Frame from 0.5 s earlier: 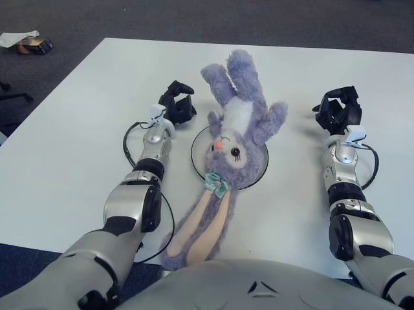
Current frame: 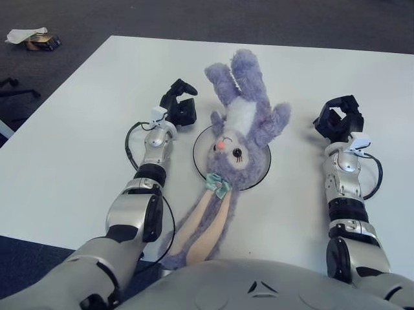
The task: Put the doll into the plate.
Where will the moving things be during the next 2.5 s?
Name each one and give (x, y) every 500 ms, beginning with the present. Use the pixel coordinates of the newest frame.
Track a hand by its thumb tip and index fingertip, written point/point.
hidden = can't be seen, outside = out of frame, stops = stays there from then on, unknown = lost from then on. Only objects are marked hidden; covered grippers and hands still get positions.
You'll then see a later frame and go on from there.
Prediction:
right robot hand: (325, 107)/(327, 103) (325, 110)/(327, 105) (321, 115)/(322, 111) (318, 117)/(319, 113) stops

